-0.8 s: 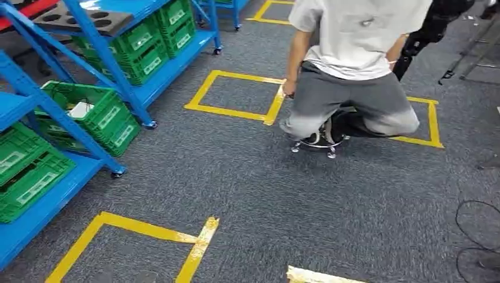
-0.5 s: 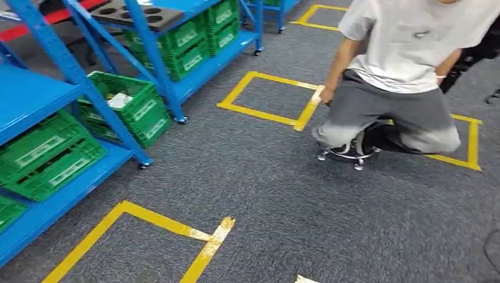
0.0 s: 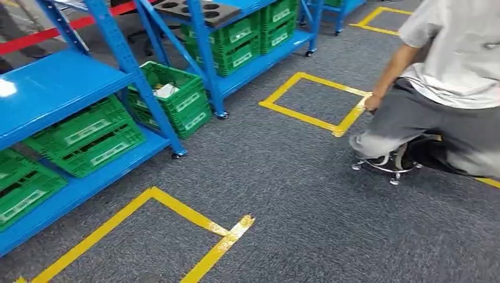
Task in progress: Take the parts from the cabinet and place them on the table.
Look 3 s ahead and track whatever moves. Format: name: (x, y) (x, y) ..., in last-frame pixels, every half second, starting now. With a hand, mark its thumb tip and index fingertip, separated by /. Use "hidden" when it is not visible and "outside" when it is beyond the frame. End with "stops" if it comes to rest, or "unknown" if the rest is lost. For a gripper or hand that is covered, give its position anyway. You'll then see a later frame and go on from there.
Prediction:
human hand: (373, 111)/(366, 109) (436, 137)/(430, 134) outside outside outside outside outside

